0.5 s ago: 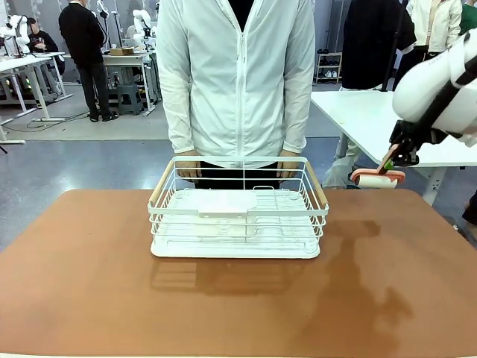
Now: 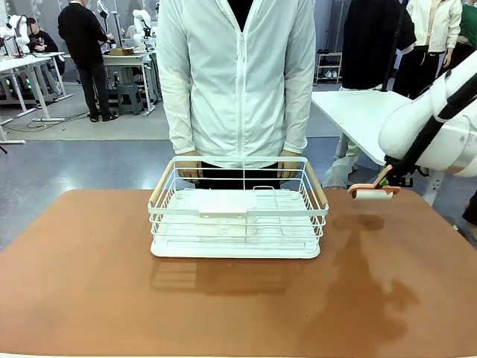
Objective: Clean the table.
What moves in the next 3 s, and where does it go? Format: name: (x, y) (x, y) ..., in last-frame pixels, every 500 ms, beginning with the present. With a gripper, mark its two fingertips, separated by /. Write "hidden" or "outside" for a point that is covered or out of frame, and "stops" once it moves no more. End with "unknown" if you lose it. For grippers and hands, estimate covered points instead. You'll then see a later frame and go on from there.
pink lint roller: (375, 187) (371, 195) (368, 202) (368, 204) (371, 213) stops
robot's right gripper: (384, 183)/(383, 177) (378, 191)/(377, 184) (378, 200)/(377, 193) (382, 208)/(379, 191) (406, 214)/(396, 187) (412, 192)/(398, 167) (413, 193)/(399, 168)

